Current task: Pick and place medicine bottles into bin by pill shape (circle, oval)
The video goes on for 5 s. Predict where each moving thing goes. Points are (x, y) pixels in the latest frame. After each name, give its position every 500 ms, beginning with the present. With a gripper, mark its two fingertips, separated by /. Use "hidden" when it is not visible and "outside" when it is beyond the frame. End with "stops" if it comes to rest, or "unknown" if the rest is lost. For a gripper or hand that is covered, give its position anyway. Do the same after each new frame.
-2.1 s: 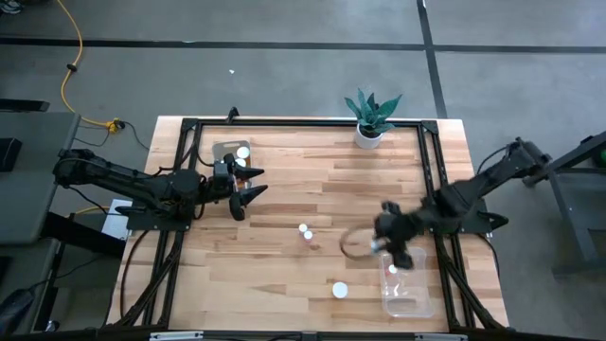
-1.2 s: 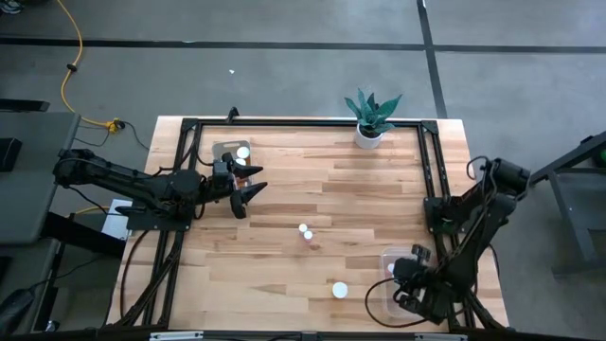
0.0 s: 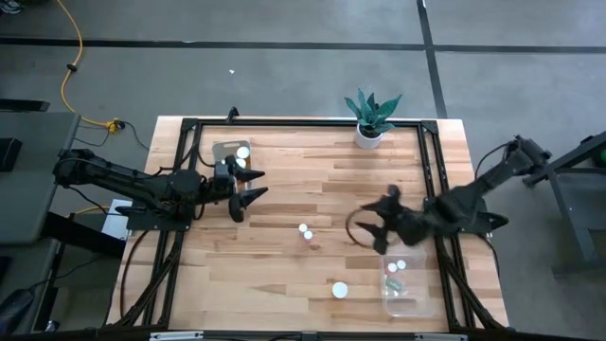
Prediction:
small bottle of pink pills: (308, 237) (308, 237) (308, 237) (308, 237) (308, 237) (308, 237) (308, 237) (308, 236) (309, 233) (340, 214) (347, 199)
robot's left gripper: (265, 174)/(268, 188) (266, 177)/(268, 192) (267, 180)/(268, 195) (278, 192)/(279, 207) (299, 218)/(295, 232) (289, 187)/(288, 203) (265, 160)/(266, 177) (264, 165)/(264, 181) (264, 164)/(264, 181) (265, 167)/(265, 183) (266, 182)/(266, 196)
robot's right gripper: (357, 223)/(361, 208) (332, 192)/(334, 179) (332, 192)/(332, 178) (332, 192)/(332, 178) (332, 194)/(332, 180) (323, 225)/(324, 212) (307, 241)/(310, 229) (305, 240)/(309, 227) (307, 236)/(309, 230) (341, 216)/(342, 210) (345, 197)/(346, 192)

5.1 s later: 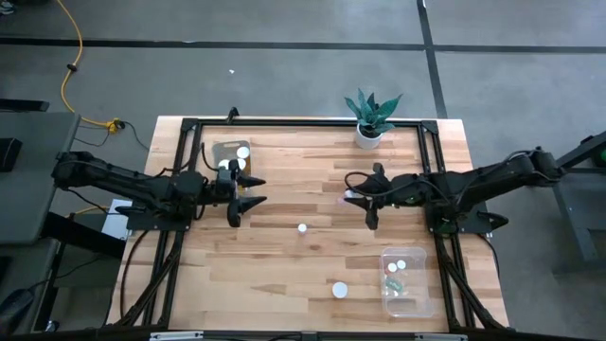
small bottle of pink pills: (347, 196) (367, 223) (388, 251) (404, 273) hidden hidden (398, 278) stops
robot's left gripper: (266, 183)/(266, 197) (266, 183)/(266, 197) (266, 183)/(267, 198) (265, 181)/(267, 196) (265, 180)/(267, 195) (265, 180)/(267, 195) (265, 180)/(267, 195) (265, 181)/(267, 195) (266, 183)/(267, 197) (287, 208)/(287, 223) (278, 192)/(279, 208)
robot's right gripper: (344, 197)/(346, 192) (344, 200)/(345, 193) (373, 243)/(372, 236) (401, 278)/(402, 271) (397, 276)/(399, 269) (397, 280)/(400, 268) (379, 240)/(382, 227) (336, 215)/(338, 202) (330, 218)/(331, 204) (330, 217)/(331, 204) (318, 229)/(318, 215)

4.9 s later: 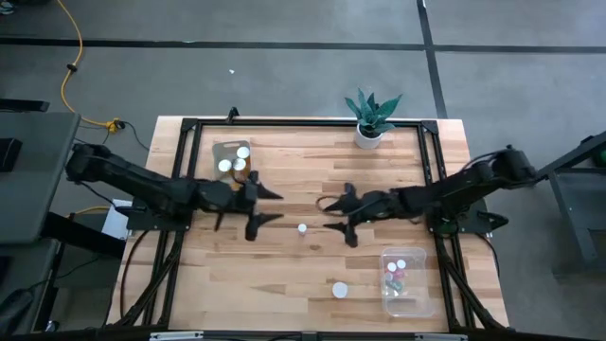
small bottle of pink pills: (302, 229) (302, 229) (302, 229) (306, 226) (324, 212) (343, 197) (357, 207) (384, 260) hidden hidden (410, 284)
robot's left gripper: (283, 200)/(283, 216) (268, 183)/(270, 199) (268, 185)/(270, 201) (268, 185)/(270, 201) (268, 185)/(270, 201) (274, 185)/(275, 201) stops
robot's right gripper: (324, 225)/(324, 211) (301, 233)/(301, 220) (301, 233)/(301, 222) (300, 233)/(300, 225) (319, 221)/(318, 216) (349, 194)/(350, 189) (350, 201)/(350, 196) (394, 276)/(393, 270) (403, 284)/(404, 277) (404, 288)/(408, 275) (382, 279)/(381, 262)

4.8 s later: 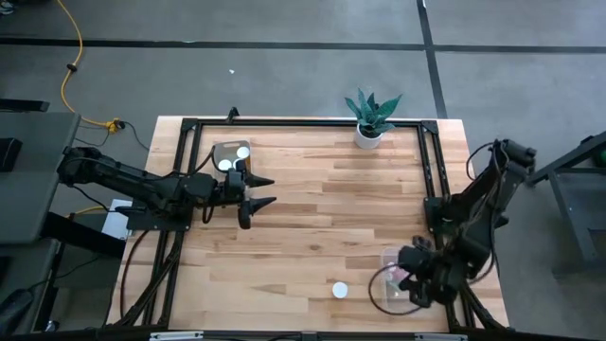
orange bottle with white cap: (340, 290) hidden hidden hidden hidden hidden (284, 185) (259, 181) (242, 179) (240, 184) (240, 185)
robot's left gripper: (274, 183)/(276, 198) (276, 193)/(275, 209) (276, 196)/(274, 212) (276, 196)/(274, 212) (276, 196)/(274, 212) (256, 178)/(255, 194) (238, 161)/(238, 177) stops
robot's right gripper: (400, 286)/(401, 270) (360, 289)/(357, 272) (346, 299)/(344, 278) (343, 301)/(340, 278) (340, 296)/(338, 276) (339, 283)/(336, 270) (316, 219)/(316, 207) (257, 183)/(260, 172) (245, 184)/(248, 174) (246, 184)/(251, 168) (289, 176)/(290, 158)

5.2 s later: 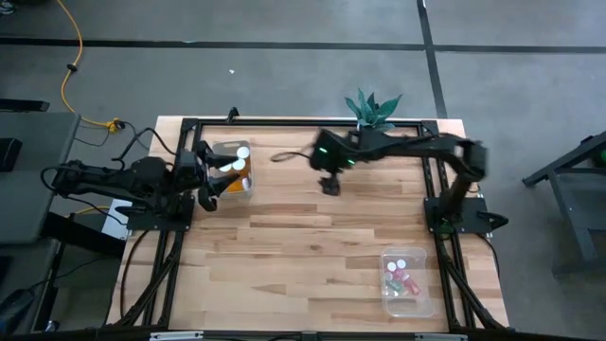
robot's left gripper: (239, 159)/(240, 174) (257, 171)/(259, 187) (265, 179)/(266, 187) (251, 173)/(251, 173) (240, 186)/(240, 186) (236, 196)/(236, 196) stops
robot's right gripper: (317, 183)/(318, 166) (341, 197)/(344, 182) (343, 191)/(345, 172) (343, 189)/(344, 175) (344, 185)/(344, 184) (344, 188)/(344, 188) (347, 195)/(347, 195) (377, 193)/(377, 193) (385, 195)/(385, 195) (380, 196)/(380, 196) (378, 197)/(378, 197)

